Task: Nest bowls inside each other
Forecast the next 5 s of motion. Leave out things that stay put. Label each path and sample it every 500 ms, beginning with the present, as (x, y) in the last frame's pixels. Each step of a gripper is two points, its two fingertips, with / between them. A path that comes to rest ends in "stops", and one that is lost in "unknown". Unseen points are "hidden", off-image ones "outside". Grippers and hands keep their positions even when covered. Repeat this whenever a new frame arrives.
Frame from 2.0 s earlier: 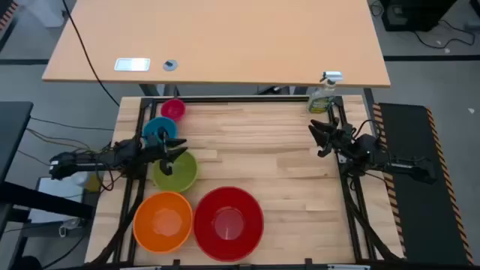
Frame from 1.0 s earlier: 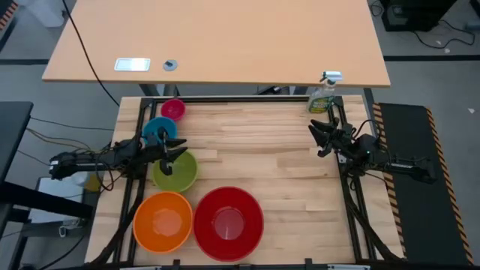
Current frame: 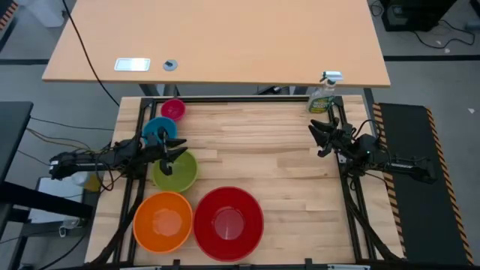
robot's left gripper: (187, 141)/(188, 148) (187, 142)/(187, 148) (187, 141)/(187, 147) (189, 140)/(190, 147) (190, 151)/(191, 158) (186, 161)/(187, 168) (183, 175)/(182, 182) (174, 191)/(172, 198) (165, 205)/(163, 213) (159, 216)/(156, 223) (156, 216)/(153, 224)
robot's right gripper: (308, 126)/(311, 120) (308, 126)/(311, 120) (314, 121)/(316, 116) (308, 122)/(311, 117) (287, 124)/(290, 119) (261, 130)/(264, 123) (247, 140)/(248, 133) (220, 162)/(221, 154) (202, 187)/(203, 179) (182, 201)/(182, 192) (184, 199)/(185, 189)

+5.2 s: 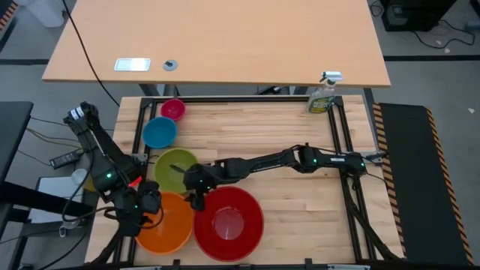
orange bowl: (163, 222) (164, 221) (165, 221) (165, 221) (165, 222) (165, 222) (165, 220) (166, 217) (167, 213) (169, 211) (170, 209)
green bowl: (175, 170) (178, 168) (177, 163) (175, 158) stops
robot's left gripper: (155, 214)/(152, 222) (156, 214)/(153, 221) (156, 214)/(153, 221) (156, 214)/(153, 222) (159, 215)/(156, 223) (160, 223)/(157, 230) (151, 254)/(146, 262) (143, 251)/(138, 258) (147, 242)/(143, 249) (145, 242)/(141, 250) (149, 237)/(145, 245)
robot's right gripper: (186, 201)/(188, 191) (186, 201)/(187, 191) (187, 193)/(189, 184) (186, 195)/(188, 185) (187, 200)/(189, 191) (188, 199)/(190, 190) (188, 195)/(190, 185) (188, 193)/(190, 184) (188, 192)/(190, 182) (196, 181)/(199, 172) (193, 187)/(196, 178)

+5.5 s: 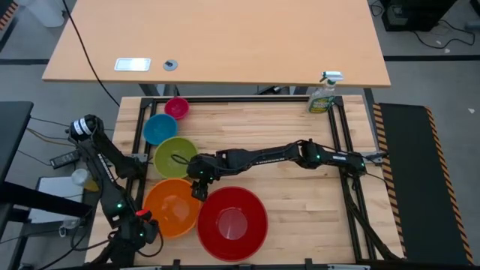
red bowl: (233, 224) (233, 224) (242, 224) (258, 226) (258, 226) (258, 226) (258, 226) (257, 228) (256, 230) (257, 228) (257, 226)
orange bowl: (172, 208) (173, 206) (182, 205) (192, 211) (191, 211) (189, 212) (196, 217) (220, 223) (245, 229) (255, 226) (258, 223)
robot's left gripper: (137, 244)/(133, 252) (149, 232)/(145, 240) (146, 237)/(142, 245) (157, 228)/(152, 237) (155, 226)/(150, 235) (156, 217)/(151, 226) (156, 206)/(151, 216) (163, 190)/(161, 200) (167, 180)/(167, 189) (168, 189)/(168, 198) (167, 189)/(167, 198)
robot's right gripper: (191, 188)/(194, 178) (194, 191)/(197, 182) (198, 188)/(200, 183) (199, 187)/(199, 185) (196, 185)/(196, 184) (190, 185)/(190, 184) (194, 186)/(194, 184) (244, 203)/(243, 202) (256, 203)/(256, 202) (253, 198)/(254, 192) (252, 188)/(255, 177)

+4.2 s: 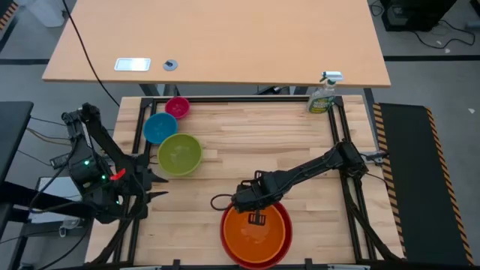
green bowl: (180, 154) (180, 154) (180, 154) (180, 154) (180, 154) (181, 154) (181, 154) (180, 156) (180, 157) (184, 163) (187, 167)
robot's left gripper: (169, 182)/(168, 192) (167, 193)/(166, 202) (170, 187)/(170, 196) (180, 182)/(180, 191) (185, 182)/(184, 190) (192, 184)/(191, 192) (190, 174)/(191, 181) stops
robot's right gripper: (255, 202)/(255, 199) (255, 198)/(258, 189) (242, 182)/(244, 172) (206, 159)/(210, 149) (202, 150)/(206, 142) (201, 145)/(205, 138) (198, 142)/(203, 135) (196, 149)/(200, 142) (197, 152)/(201, 146) stops

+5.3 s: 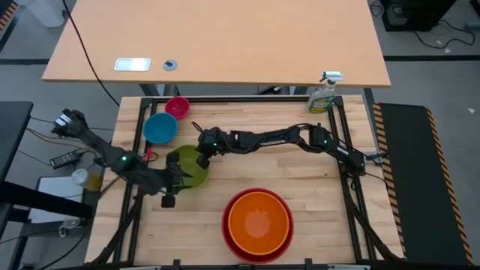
green bowl: (187, 167) (191, 176) (200, 175) (222, 180) (251, 200) (263, 211) (266, 215) stops
robot's left gripper: (193, 178)/(192, 186) (181, 174)/(180, 183) (175, 177)/(172, 186) (175, 176)/(172, 185) (175, 175)/(173, 183) (175, 172)/(173, 181) (183, 164)/(183, 173) (186, 168)/(186, 176) (186, 170)/(186, 178) (186, 170)/(185, 178) (184, 161)/(185, 168)
robot's right gripper: (196, 150)/(197, 148) (195, 156)/(195, 155) (200, 152)/(200, 151) (216, 152)/(216, 150) (246, 180)/(246, 178) (255, 193)/(255, 191) (259, 193)/(259, 190) (262, 193)/(262, 185) (259, 187)/(260, 178) (279, 199)/(280, 191) (256, 168)/(258, 161)

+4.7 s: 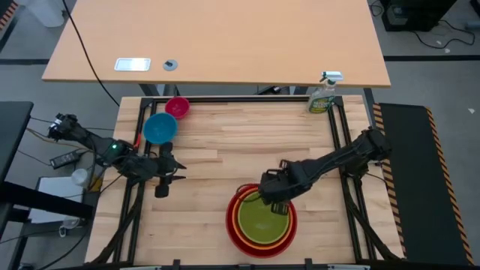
blue bowl: (160, 128) (160, 128) (160, 128) (160, 128) (160, 128) (160, 128) (160, 126) (158, 133) (170, 138) (190, 146) (209, 160)
robot's left gripper: (186, 169)/(186, 177) (181, 159)/(182, 166) (177, 154)/(180, 160) (168, 146)/(172, 152) (165, 138)/(168, 144) (164, 136)/(167, 142) (164, 136)/(166, 140) (166, 144)/(166, 144) (175, 149)/(175, 149) (189, 168)/(189, 168) (202, 178)/(202, 178)
robot's right gripper: (278, 196)/(279, 188) (239, 152)/(241, 145) (226, 142)/(228, 136) (224, 148)/(226, 141) (222, 151)/(223, 144) (222, 152)/(222, 145) (222, 153)/(222, 146) (222, 153)/(223, 146) (228, 145)/(229, 138) (232, 144)/(232, 138) (234, 142)/(235, 135)

